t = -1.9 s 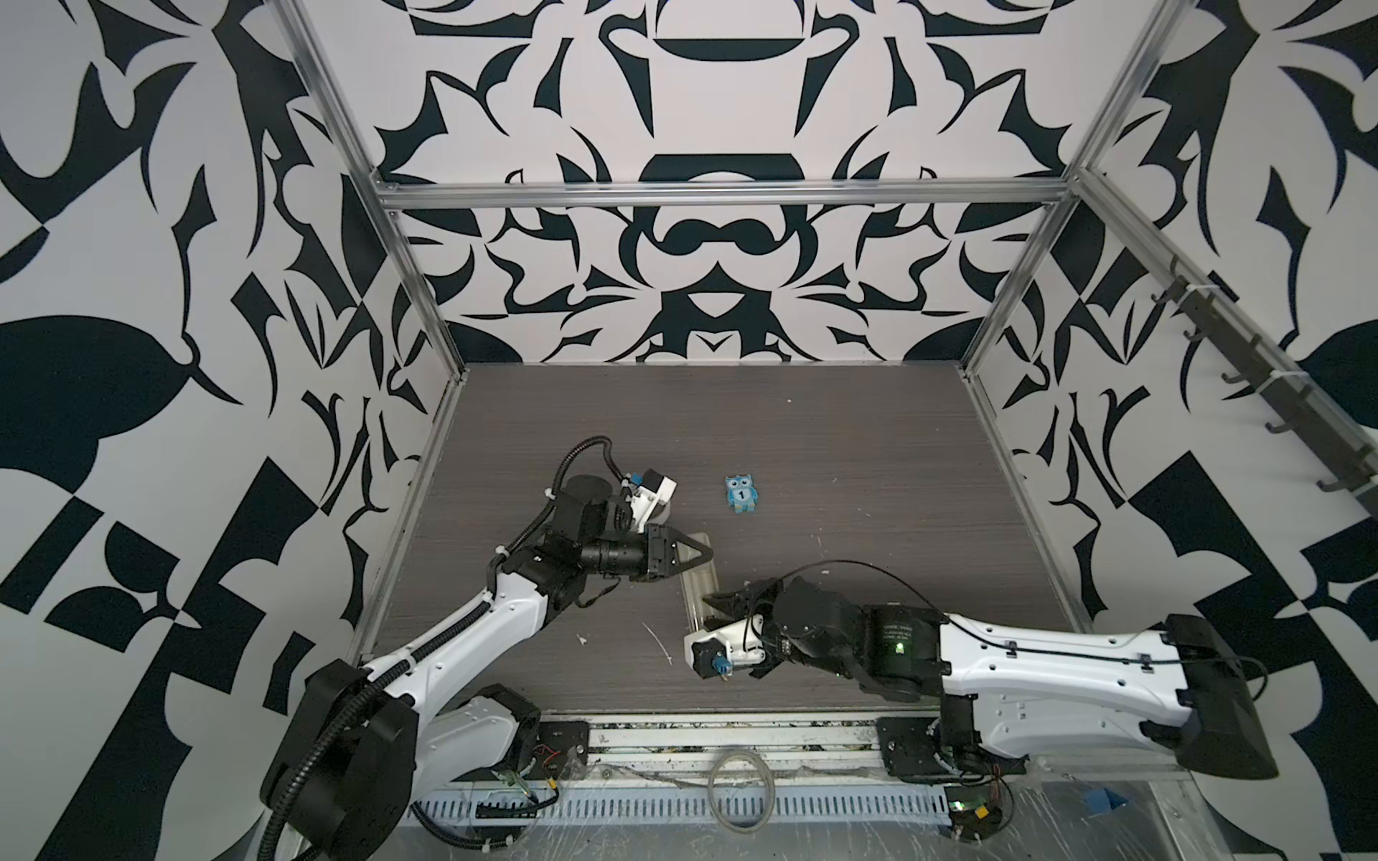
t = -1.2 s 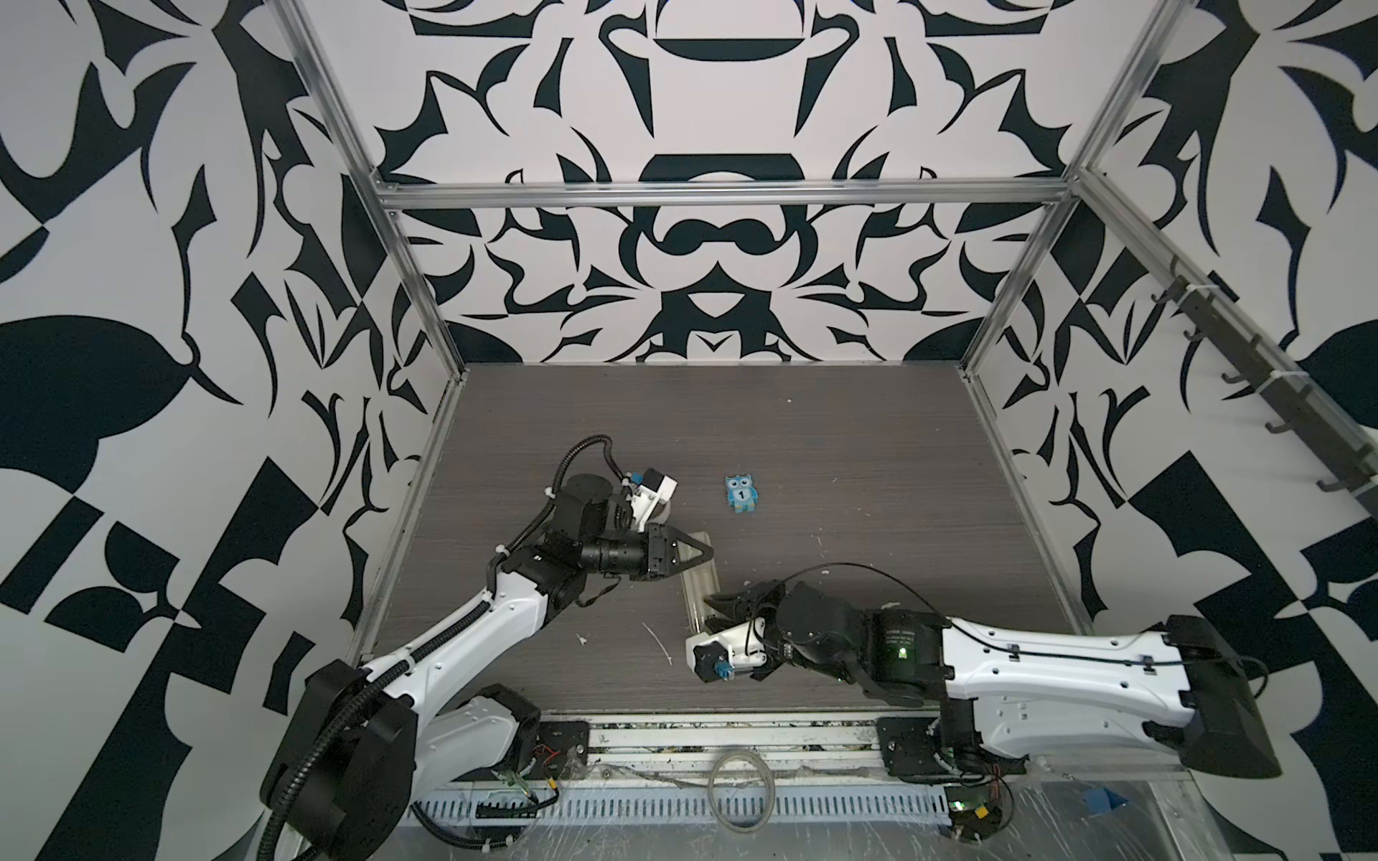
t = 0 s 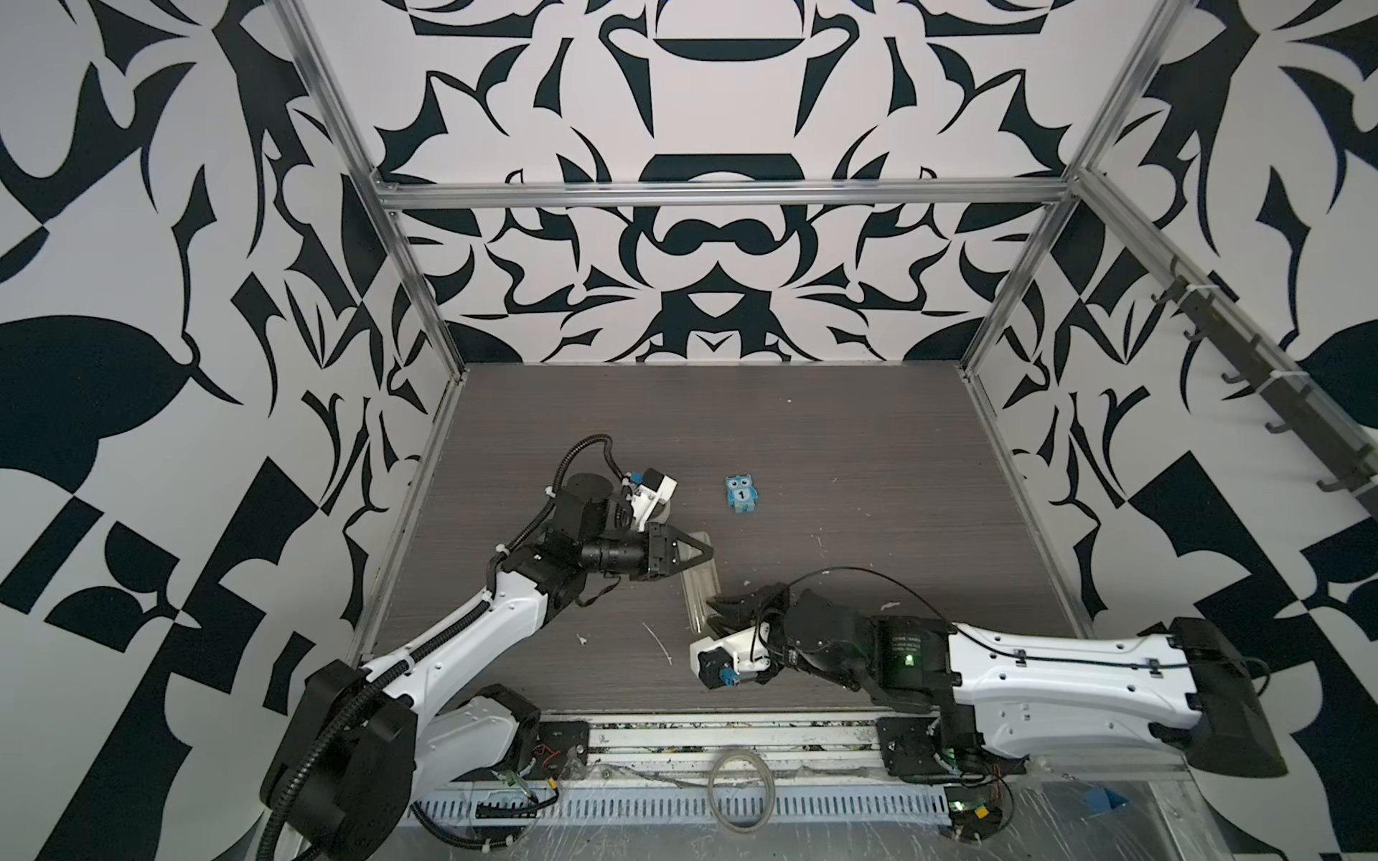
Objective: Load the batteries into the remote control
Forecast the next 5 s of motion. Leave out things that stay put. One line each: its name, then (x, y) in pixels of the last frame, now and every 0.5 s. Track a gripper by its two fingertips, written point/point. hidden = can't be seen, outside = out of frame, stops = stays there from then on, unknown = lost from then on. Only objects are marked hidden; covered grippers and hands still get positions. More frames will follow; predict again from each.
beige remote control: (700, 581) (700, 581) (695, 577) (692, 573) (680, 564) (667, 553) stops
beige battery cover: (704, 605) (704, 605) (700, 601) (698, 597) (688, 585) (677, 570) stops
robot's left gripper: (707, 559)/(712, 557) (705, 558)/(711, 556) (701, 554)/(707, 552) (698, 552)/(703, 549) (689, 545)/(695, 542) (666, 521)/(675, 517) stops
robot's right gripper: (711, 616)/(710, 597) (711, 614)/(710, 596) (710, 611)/(710, 585) (707, 610)/(707, 582) (708, 609)/(709, 576) (724, 520)/(743, 494) (699, 556)/(717, 534) (683, 567)/(703, 546) (676, 568)/(694, 550) (672, 570)/(689, 555) (672, 572)/(686, 560)

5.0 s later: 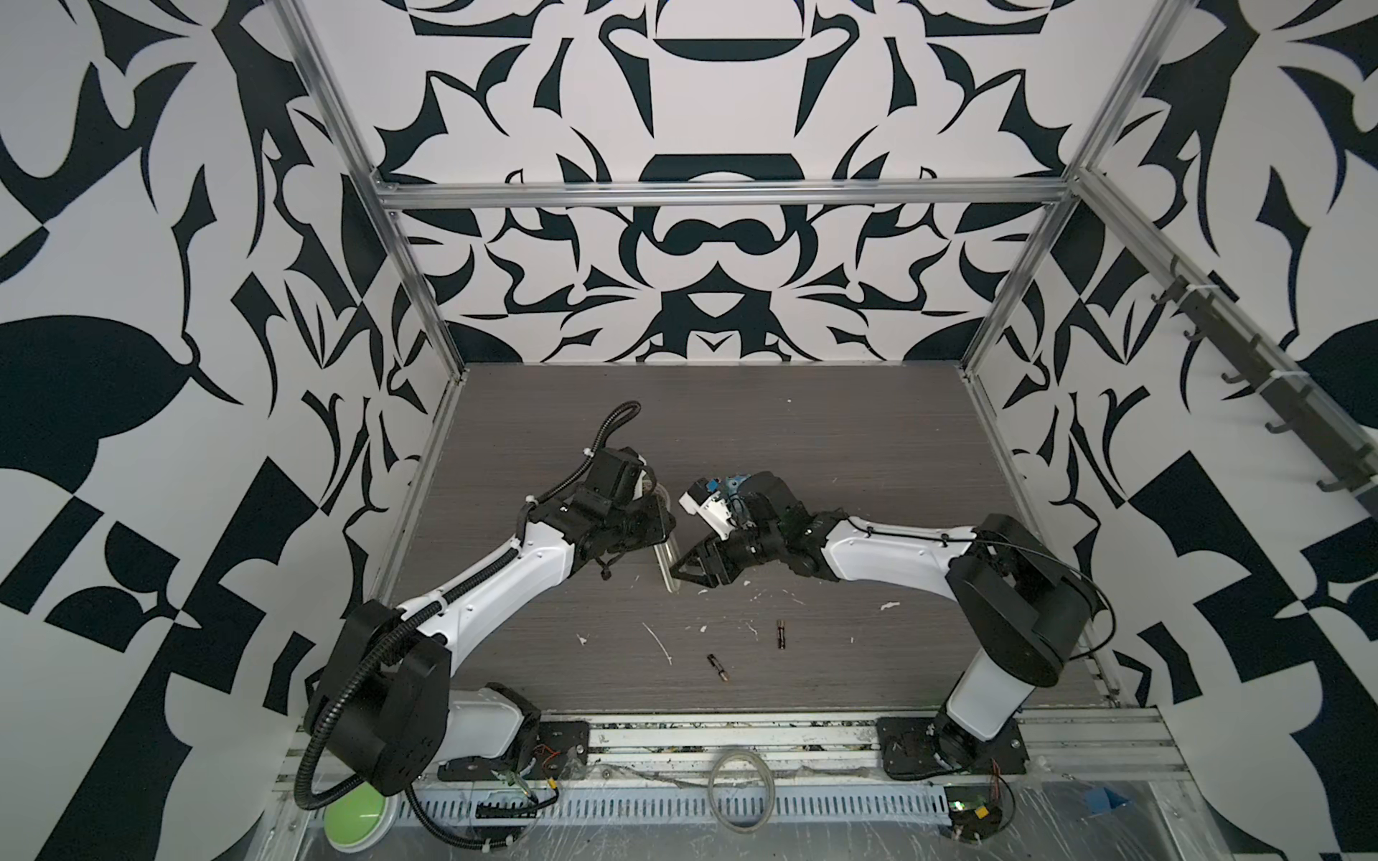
beige battery cover: (672, 570) (674, 568) (674, 566) (674, 566) (677, 569) (694, 598) (721, 637) stops
robot's right gripper: (672, 572)/(686, 560) (674, 568)/(682, 561) (675, 566)/(681, 560) (675, 564)/(681, 559) (675, 563)/(681, 558) (676, 563)/(681, 559) (689, 561)/(698, 553) (731, 569)/(748, 557) (774, 598)/(794, 588) (780, 617)/(800, 608) (778, 629)/(795, 621)

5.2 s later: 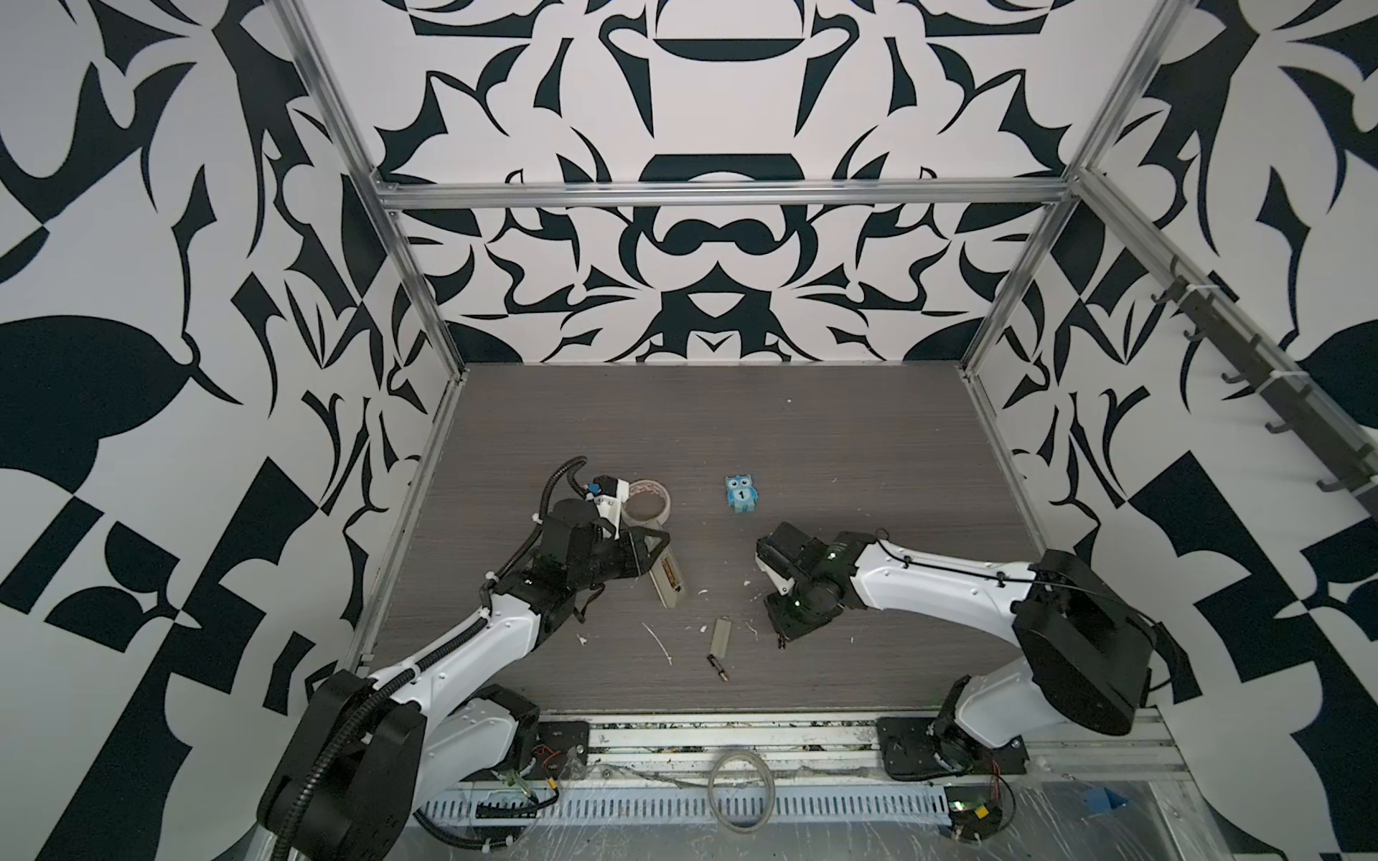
small black battery: (782, 633) (783, 634) (784, 635) (784, 635) hidden hidden hidden hidden (690, 567) stops
robot's right gripper: (776, 629)/(792, 622) (776, 628)/(785, 623) (777, 627)/(783, 623) (776, 628)/(785, 623) (778, 627)/(783, 624) (766, 611)/(770, 608) (733, 583)/(737, 579) (698, 574)/(701, 570) (686, 565)/(689, 561) (677, 558)/(680, 554) (674, 556)/(678, 552)

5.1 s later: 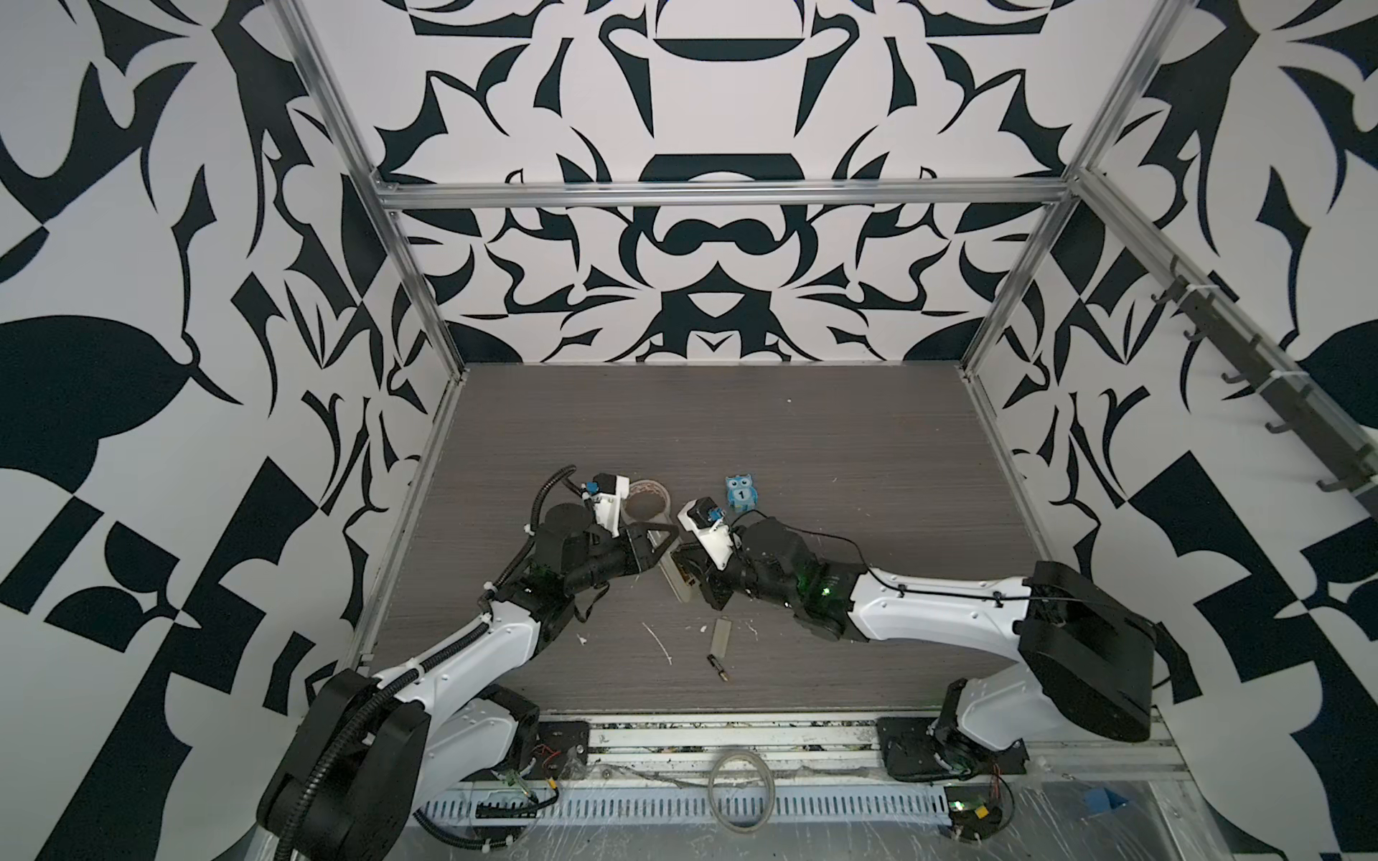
beige remote control: (672, 566) (672, 566) (672, 566) (672, 566) (672, 566) (673, 566) (676, 568) (681, 583) (689, 599) (694, 604) (697, 606)
small black battery: (680, 568) (680, 569) (680, 570) (680, 570) (680, 570) (682, 572) (684, 574) (688, 591) (695, 609) (701, 618) (703, 622)
robot's left gripper: (669, 532)/(676, 530) (668, 532)/(676, 530) (666, 533)/(674, 531) (667, 533)/(675, 531) (668, 533)/(675, 531) (668, 534)/(676, 532) (671, 538)/(678, 536) (677, 551)/(684, 549) (692, 571)/(699, 570) (697, 577)/(704, 576) (700, 580)/(708, 579)
robot's right gripper: (675, 556)/(678, 551) (674, 554)/(678, 550) (672, 554)/(676, 550) (673, 553)/(678, 547) (671, 553)/(682, 541) (670, 557)/(685, 539) (685, 565)/(708, 530) (722, 603)/(732, 561) (709, 598)/(711, 570) (710, 613)/(710, 586) (711, 614)/(710, 593)

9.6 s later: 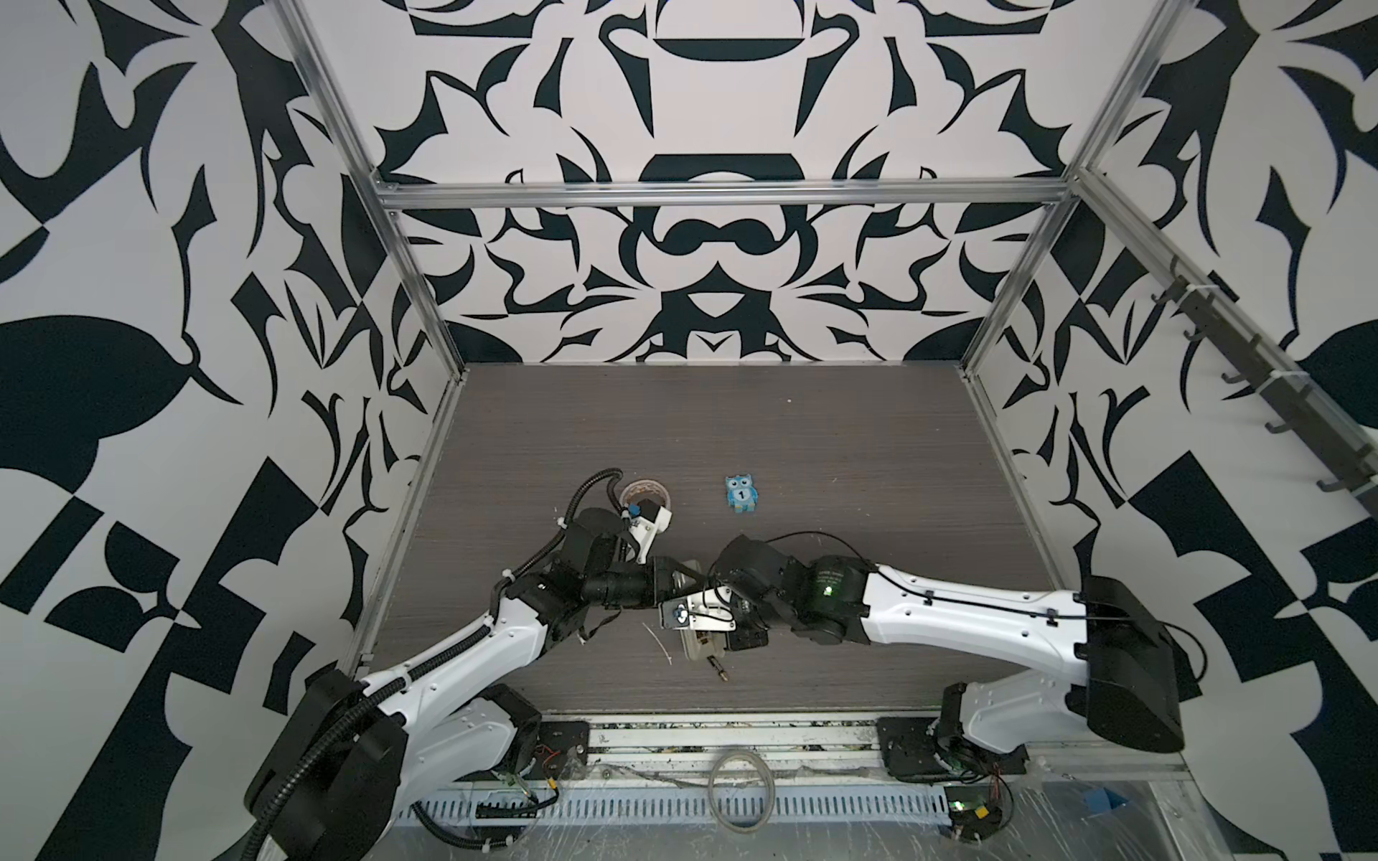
beige remote control: (695, 611) (695, 596) (678, 585) (661, 582) (655, 583) stops
small black battery: (702, 626) (704, 609) (685, 596) (669, 591) stops
robot's left gripper: (697, 584)/(705, 583) (699, 568)/(706, 567) (677, 561)/(684, 558) (656, 553)/(663, 550) (647, 558)/(654, 555) stops
robot's right gripper: (701, 615)/(700, 605) (719, 601)/(721, 577) (731, 608)/(736, 583) (735, 646)/(744, 615) (725, 669)/(739, 641) (718, 676)/(735, 652) (719, 677)/(738, 655) (718, 678)/(734, 660) (717, 680)/(729, 666) (722, 679)/(728, 671) (728, 676)/(732, 671)

